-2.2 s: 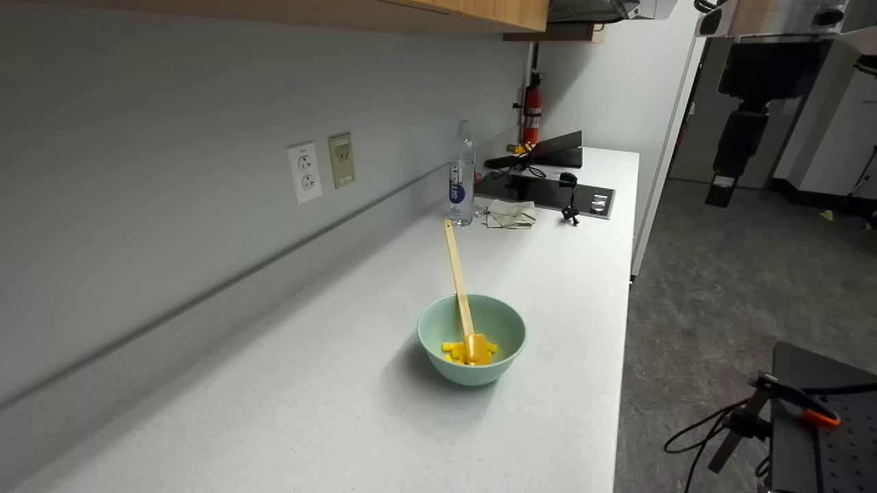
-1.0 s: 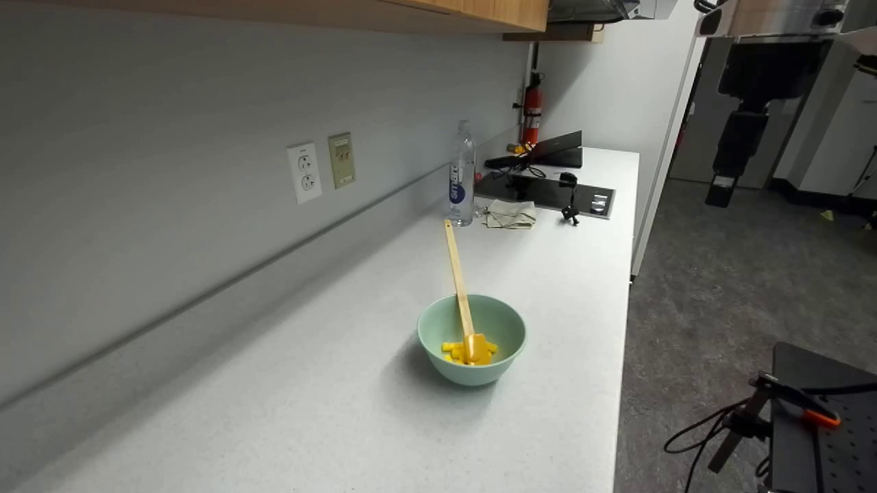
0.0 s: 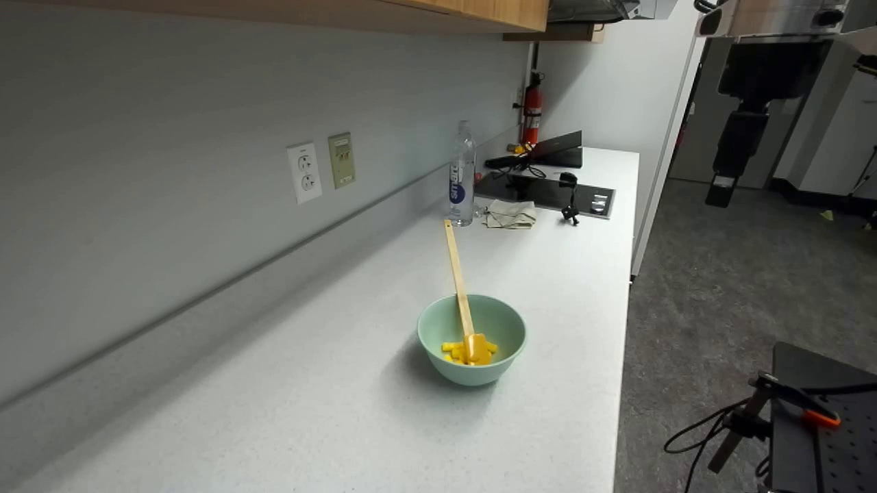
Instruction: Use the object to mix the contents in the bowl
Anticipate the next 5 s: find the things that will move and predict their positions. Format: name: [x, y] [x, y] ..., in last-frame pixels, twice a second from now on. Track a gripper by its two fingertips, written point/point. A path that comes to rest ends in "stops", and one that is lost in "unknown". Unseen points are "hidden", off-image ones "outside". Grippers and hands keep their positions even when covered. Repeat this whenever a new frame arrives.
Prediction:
gripper: [727, 183]/[716, 203] [727, 183]/[716, 203] [727, 183]/[716, 203] [696, 164]/[678, 183] [670, 162]/[647, 181] [656, 167]/[629, 186] [590, 182]/[551, 192] [578, 181]/[538, 190] [544, 199]/[496, 196] [516, 222]/[467, 217] [514, 233]/[467, 230]

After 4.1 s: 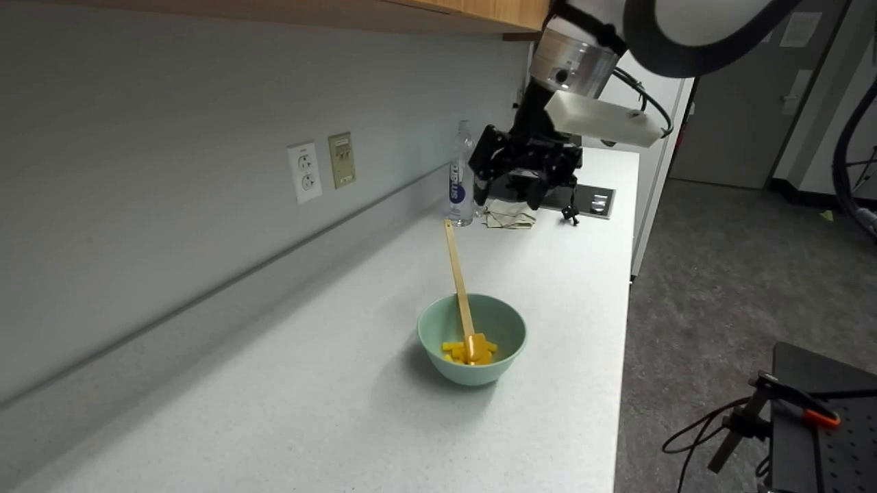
yellow spatula with wooden handle: [463, 300] [463, 300] [463, 300] [463, 300] [463, 300] [463, 300] [463, 300] [458, 299] [451, 294] [443, 280] [444, 283]
gripper: [530, 207]/[481, 202] [514, 221]/[465, 216] [511, 238]/[464, 236] [477, 232]/[432, 226] [474, 235]/[430, 231] [474, 247]/[431, 245] [456, 248]/[436, 248] [450, 244]/[442, 244] [442, 228]/[434, 229] [433, 205]/[425, 206] [433, 207]/[424, 208]

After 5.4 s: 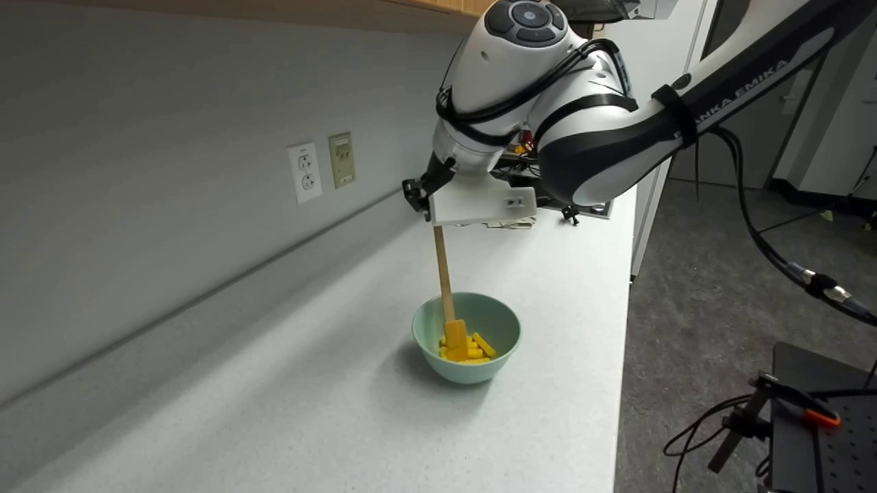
yellow spatula with wooden handle: [447, 293] [449, 284] [451, 277] [450, 276] [450, 275] [458, 305] [467, 303] [475, 278] [471, 286] [462, 306] [456, 306]
mint green bowl: [466, 337] [466, 336] [466, 336] [466, 336] [466, 336] [472, 354] [476, 364] stops
yellow toy fries: [467, 349] [467, 345] [466, 341] [466, 340] [466, 340] [470, 369] [472, 383] stops
gripper: [436, 216]/[428, 217] [442, 201]/[433, 201] [439, 205]/[430, 205] [432, 218]/[424, 219] [436, 203]/[428, 204] [436, 223]/[428, 224] [447, 226]/[438, 227] [461, 190]/[453, 190] [455, 203]/[446, 203] [451, 220]/[442, 220] [445, 224]/[436, 224]

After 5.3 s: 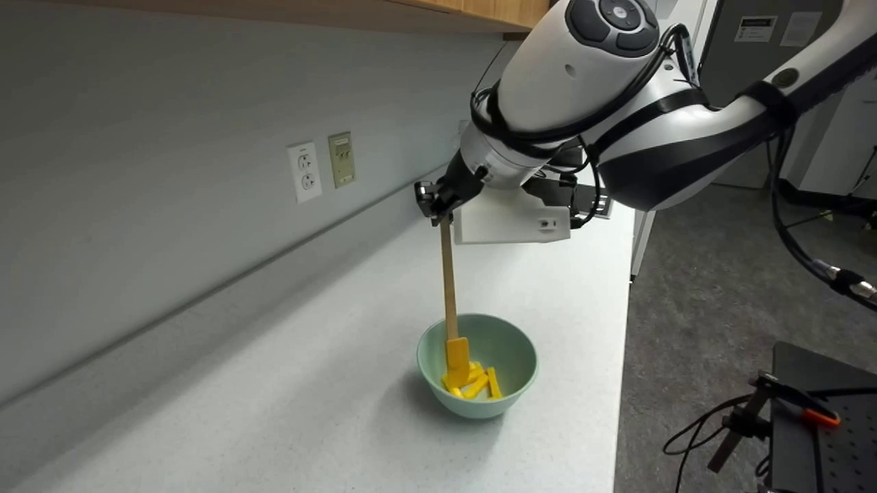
yellow spatula with wooden handle: [451, 305] [452, 295] [455, 300] [458, 296] [460, 290] [458, 279] [452, 304] [451, 314] [458, 292] [461, 315] [463, 309]
yellow toy fries: [473, 382] [474, 379] [476, 381] [478, 384] [480, 384] [480, 370] [480, 376] [476, 385] [480, 374] [481, 398] [484, 396]
gripper: [443, 221]/[433, 221] [445, 208]/[436, 208] [444, 212]/[435, 213] [445, 233]/[436, 234] [450, 203]/[441, 203] [451, 193]/[442, 194] [445, 223]/[436, 224] [440, 235]/[431, 235] [449, 210]/[441, 210] [448, 229]/[440, 229] [444, 236]/[435, 237]

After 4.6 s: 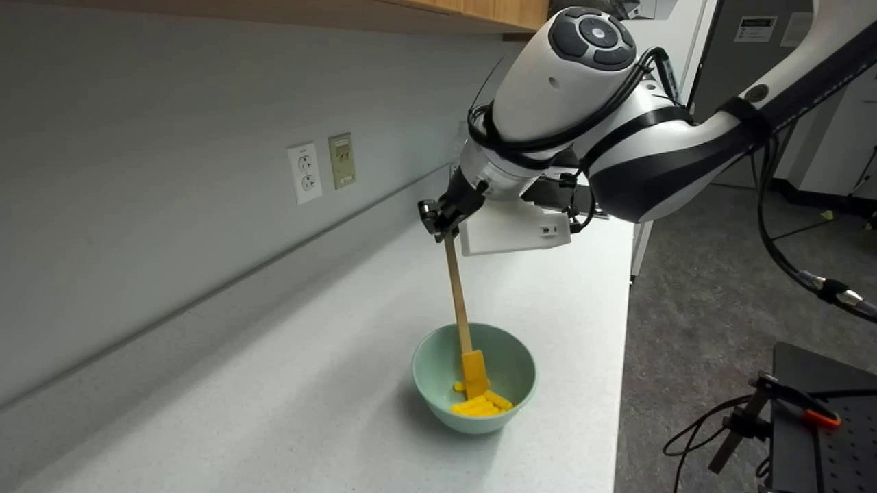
yellow spatula with wooden handle: [462, 320] [463, 307] [465, 293] [458, 309] [462, 297] [459, 284] [461, 292] stops
mint green bowl: [474, 378] [477, 370] [480, 363] [480, 363] [479, 361] [478, 354] stops
yellow toy fries: [481, 404] [484, 394] [488, 385] [488, 385] [485, 382] [483, 374] [480, 372] [481, 370] stops
gripper: [446, 236]/[437, 236] [444, 229]/[435, 230] [449, 207]/[440, 208] [442, 224]/[432, 225] [451, 218]/[442, 219] [450, 194]/[441, 194] [450, 209]/[440, 209] [450, 233]/[441, 233] [453, 214]/[444, 215] [449, 215]/[440, 215] [443, 233]/[434, 233]

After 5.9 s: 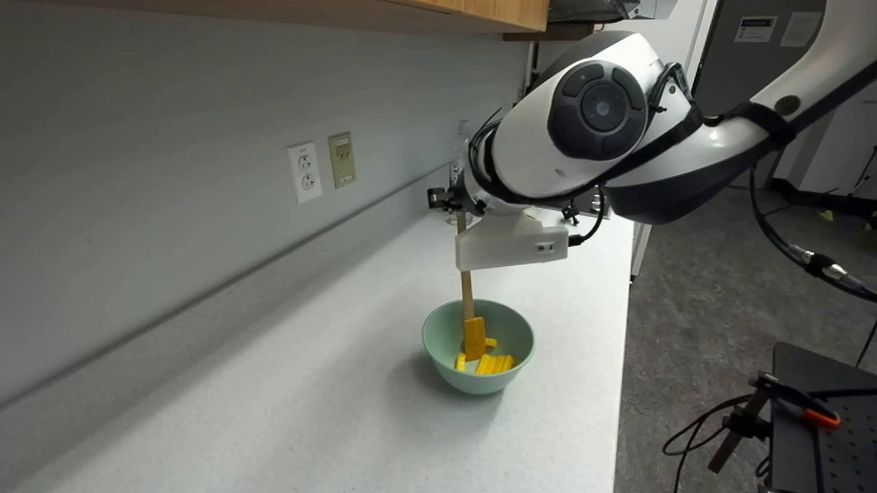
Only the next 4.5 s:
yellow spatula with wooden handle: [467, 293] [460, 306] [469, 317] [475, 317] [474, 309] [471, 323] [465, 340] stops
mint green bowl: [477, 346] [477, 370] [477, 379] stops
yellow toy fries: [485, 362] [480, 390] [477, 401] [474, 401] stops
gripper: [459, 208]/[450, 209] [444, 220]/[435, 221] [445, 231]/[436, 233] [454, 228]/[445, 230] [458, 220]/[449, 221] [459, 234]/[449, 234] [475, 236]/[438, 237] [483, 243]/[431, 243] [500, 240]/[448, 244] [530, 214]/[478, 221]

